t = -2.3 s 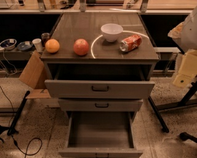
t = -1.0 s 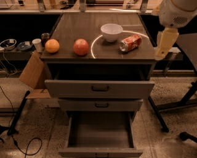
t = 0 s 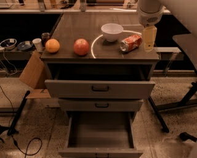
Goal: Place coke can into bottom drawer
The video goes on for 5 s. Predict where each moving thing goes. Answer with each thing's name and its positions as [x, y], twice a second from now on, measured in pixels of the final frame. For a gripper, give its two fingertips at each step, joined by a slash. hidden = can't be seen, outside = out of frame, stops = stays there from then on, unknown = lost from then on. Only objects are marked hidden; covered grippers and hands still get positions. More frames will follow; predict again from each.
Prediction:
robot gripper: [148, 51]/[138, 15] [151, 52]/[134, 17] [155, 52]/[130, 19] [157, 53]/[127, 21] [157, 53]/[126, 21] [156, 52]/[122, 24] [154, 51]/[117, 29] [151, 52]/[115, 33] [147, 52]/[113, 37] [147, 52]/[112, 38] [147, 52]/[112, 39]

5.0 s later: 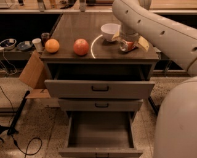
red coke can: [131, 43] [131, 43] [131, 43] [131, 43] [133, 43] [141, 42] [149, 46] [157, 55] [162, 68] [162, 79] [155, 90]
robot gripper: [147, 52]/[112, 39] [141, 51]/[114, 42] [136, 50]/[117, 46] [134, 50]/[120, 47] [136, 49]/[121, 46] [144, 49]/[128, 44] [152, 54]/[135, 48] [161, 63]/[142, 55] [165, 75]/[147, 67] [165, 86]/[148, 78] [158, 97]/[143, 87]

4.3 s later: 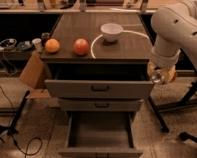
red coke can: [164, 76] [157, 87] [151, 97] [146, 104] [142, 109] [133, 115] [123, 123] [118, 129] [117, 134] [114, 137] [112, 138]
robot gripper: [167, 83]/[149, 75] [160, 93]/[144, 84] [154, 104]/[139, 94] [149, 110]/[136, 100] [145, 115]/[132, 105] [135, 121]/[124, 111] [124, 128]/[115, 117] [119, 134]/[111, 123] [117, 138]/[110, 127] [115, 140]/[109, 129] [113, 141]/[108, 130]

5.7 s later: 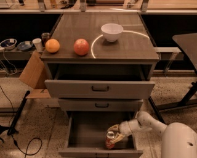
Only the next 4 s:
red coke can: [110, 140] [110, 138] [108, 136] [106, 136] [104, 136] [102, 136] [101, 137] stops
robot gripper: [111, 142]/[107, 131] [110, 140]/[108, 129] [108, 139]/[107, 127] [106, 138]/[105, 127] [104, 139]/[102, 128] [102, 140]/[100, 128] [101, 141]/[98, 130] stops

